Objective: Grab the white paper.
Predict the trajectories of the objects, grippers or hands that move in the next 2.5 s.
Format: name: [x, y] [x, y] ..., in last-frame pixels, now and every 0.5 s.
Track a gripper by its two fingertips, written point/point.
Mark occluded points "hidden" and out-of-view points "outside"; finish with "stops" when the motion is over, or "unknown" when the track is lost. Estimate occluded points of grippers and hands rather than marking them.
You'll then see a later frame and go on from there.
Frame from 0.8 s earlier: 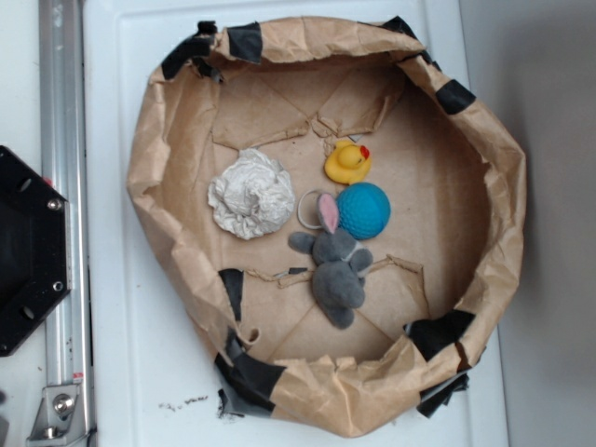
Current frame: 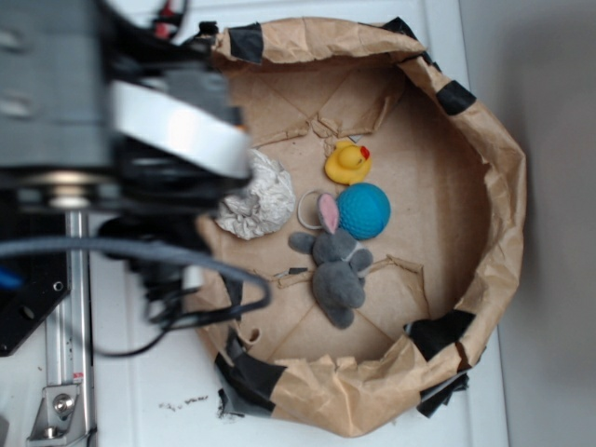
crumpled white paper: [250, 194] [251, 195] [251, 196] [260, 205] [309, 212] [361, 210]
black robot gripper: [107, 191]/[219, 200] [156, 186]/[250, 197] [204, 181]/[281, 195] [235, 191]/[294, 200] [279, 194]/[346, 205] [326, 186]/[412, 201]

